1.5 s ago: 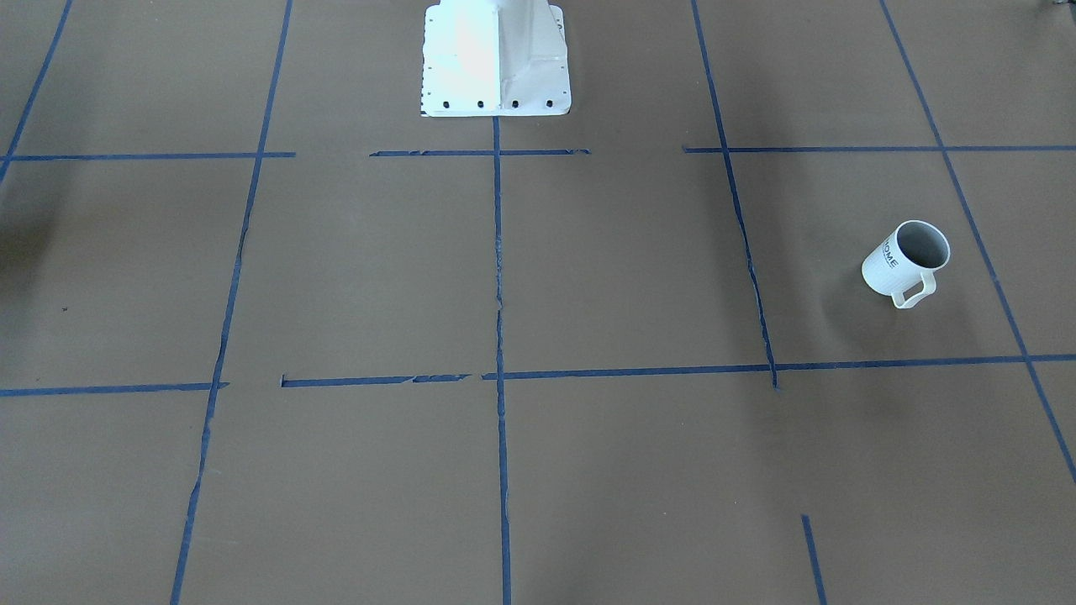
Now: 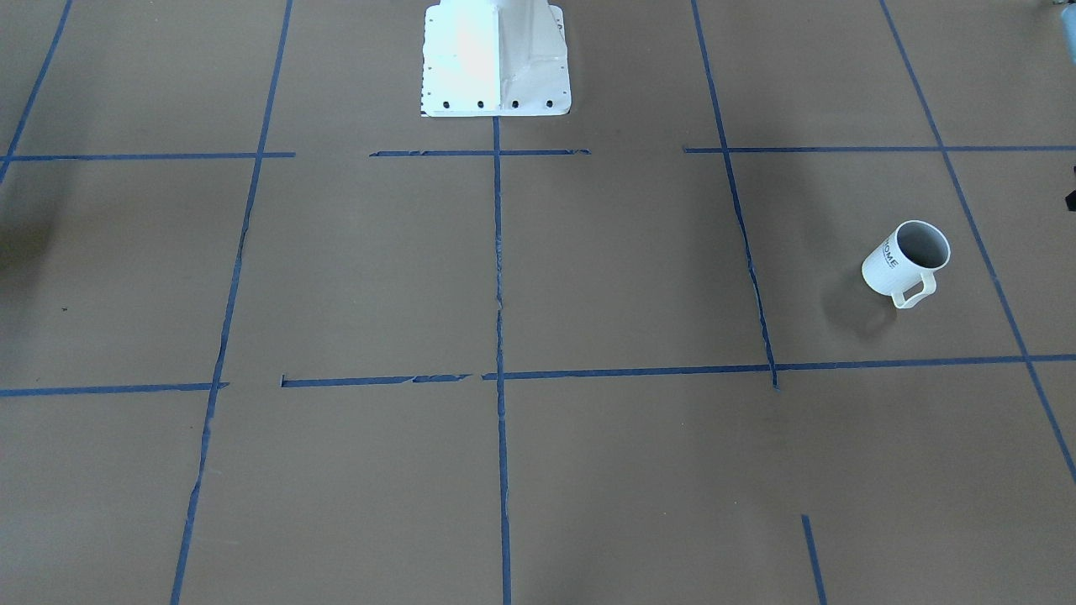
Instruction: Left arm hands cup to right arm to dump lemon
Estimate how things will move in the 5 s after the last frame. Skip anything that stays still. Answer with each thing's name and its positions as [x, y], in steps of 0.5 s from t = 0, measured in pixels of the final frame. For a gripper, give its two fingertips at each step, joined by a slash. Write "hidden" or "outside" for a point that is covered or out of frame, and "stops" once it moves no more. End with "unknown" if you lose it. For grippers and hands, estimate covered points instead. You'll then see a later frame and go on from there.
white mug: [904, 262] [904, 262] [904, 262] [904, 262] [904, 262] [903, 262] [907, 257] [891, 255] [843, 262] [774, 259] [684, 247]
lemon slices: hidden hidden hidden hidden hidden hidden hidden hidden [829, 266] [782, 260] [688, 249]
robot's left gripper: outside/[1066, 208] [1045, 231]/[982, 227] [995, 250]/[937, 249] [975, 256]/[923, 254] [952, 259]/[931, 258] [944, 255]/[928, 255] [940, 245]/[938, 245] [943, 241]/[940, 241] [891, 245]/[889, 245] [815, 238]/[813, 239] [714, 221]/[712, 223]
robot's right gripper: outside outside outside outside outside outside outside outside outside [69, 276]/outside [335, 234]/[280, 297]

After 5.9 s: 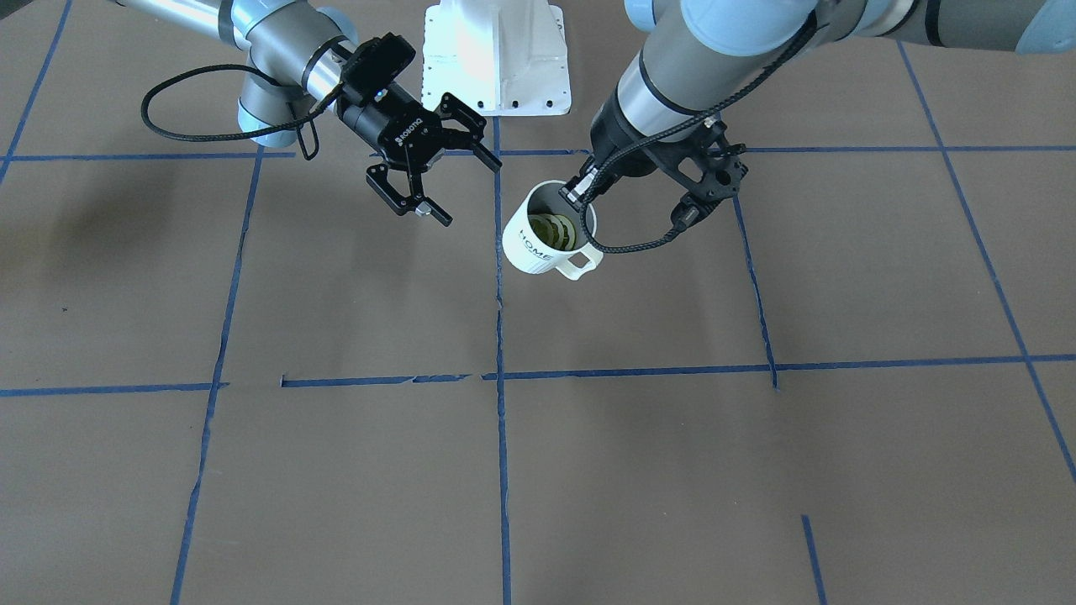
white mug: [550, 230] [515, 212] [500, 201] [488, 191] [481, 185] [481, 185] [481, 185] [423, 218] [382, 242] hidden hidden
lemon slices: [551, 230] [516, 212] [502, 202] [489, 193] [482, 188] [482, 187] [481, 187] [424, 222] [385, 247] hidden hidden
robot's left gripper: [579, 204]/[578, 206] [542, 185]/[540, 187] [523, 173]/[521, 174] [512, 164]/[510, 165] [509, 159]/[507, 161] [522, 147]/[498, 161] [589, 155]/[534, 182] [676, 214]/[620, 228] [777, 252]/[716, 248] [887, 248]/[823, 238] [919, 224]/[854, 222]
robot's right gripper: [501, 173]/[454, 224] [501, 177]/[455, 225] [501, 177]/[455, 225] [501, 177]/[455, 225] [501, 178]/[457, 225] [503, 178]/[464, 220] [500, 184]/[462, 225] [482, 205]/[436, 246] [382, 263]/[322, 294] [204, 266]/[130, 291] [40, 221]/outside

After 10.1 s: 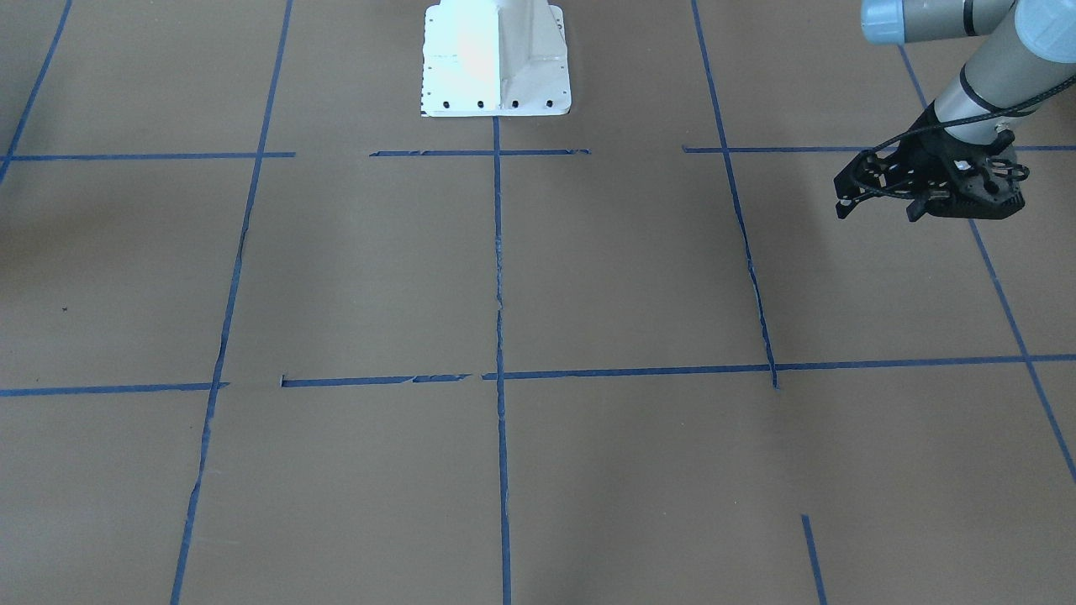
white mug: hidden hidden hidden hidden [3, 306] [181, 300] [382, 293] [476, 280] [498, 268] [505, 258] [512, 248]
robot's left gripper: [906, 217]/[841, 214] [907, 218]/[842, 215] [905, 219]/[840, 216] [896, 220]/[832, 216] [844, 224]/[780, 215] [782, 245]/[717, 233] [740, 249]/[673, 243] [677, 238]/[611, 243] [629, 242]/[575, 252] [596, 243]/[551, 252] [585, 238]/[543, 246]
robot's right gripper: outside outside outside outside outside [279, 316]/[206, 348] [433, 294]/[379, 322] [501, 292]/[448, 310] [528, 271]/[473, 288] [533, 263]/[478, 278] [535, 260]/[481, 276]

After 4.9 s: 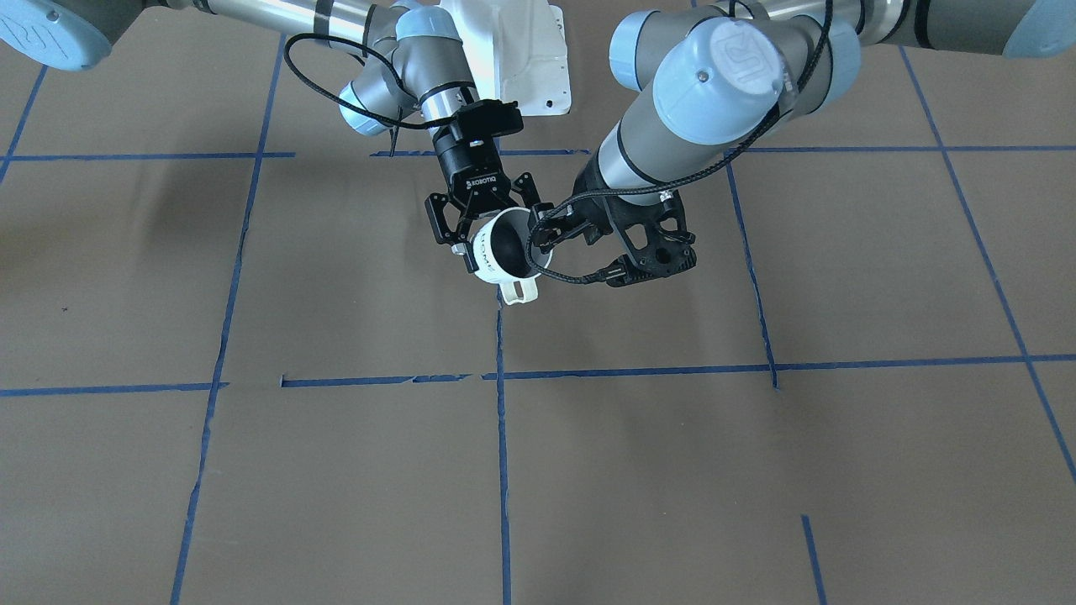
white mug: [511, 249] [515, 246] [519, 243] [522, 243] [522, 244] [523, 245] [534, 272] [606, 297] [704, 319] [799, 326] [882, 282]
robot's left gripper: [586, 239]/[544, 246] [582, 237]/[541, 245] [574, 235]/[540, 241] [561, 236]/[547, 238] [557, 236]/[551, 237] [557, 238]/[554, 239] [563, 253]/[560, 254] [620, 320]/[617, 321] [724, 343]/[722, 343] [843, 321]/[840, 321] [924, 272]/[922, 272]
robot's right gripper: [534, 260]/[480, 276] [542, 254]/[489, 271] [546, 252]/[492, 269] [545, 253]/[491, 270] [546, 253]/[492, 270] [548, 248]/[488, 267] [547, 249]/[486, 267] [544, 250]/[484, 268] [551, 252]/[489, 273] [514, 312]/[449, 338] [379, 357]/[307, 385]

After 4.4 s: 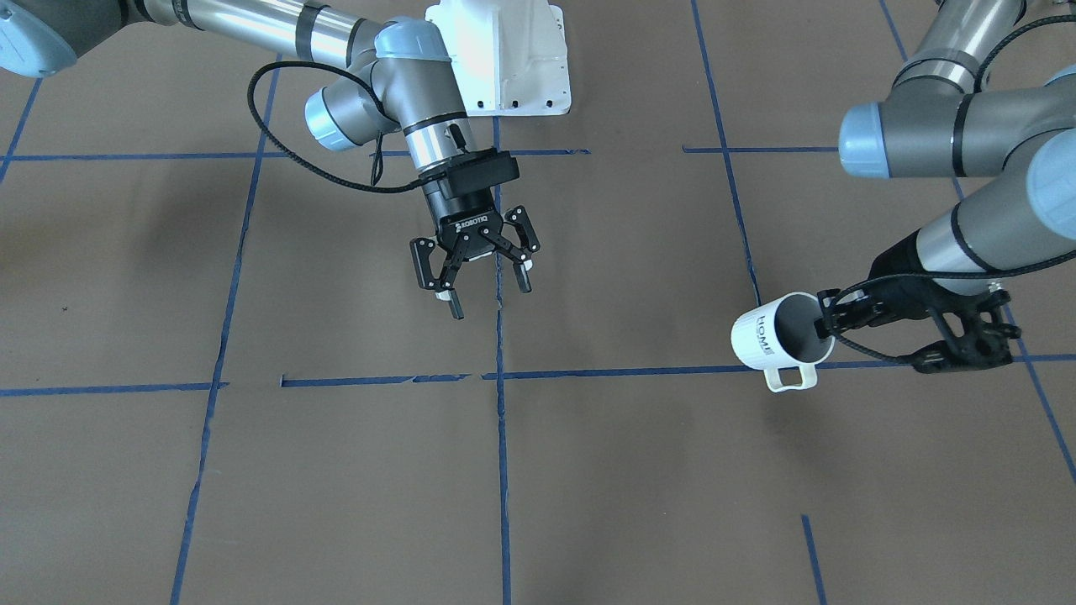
white mug: [780, 336] [864, 292] [892, 271] [888, 264] [886, 260] stops
robot's left gripper: [819, 331]/[816, 331] [909, 280]/[906, 280] [946, 262]/[944, 262] [924, 258]/[921, 258] [914, 251]/[911, 251] [917, 249]/[914, 249] [927, 236]/[893, 231] [1026, 216]/[967, 203] outside/[1069, 140] outside/[1074, 119] outside/[1074, 121]
robot's right gripper: [529, 297]/[465, 322] [416, 354]/[346, 381] [252, 366]/[176, 392] [98, 352]/[19, 381] [22, 329]/outside [6, 321]/outside outside outside outside outside outside

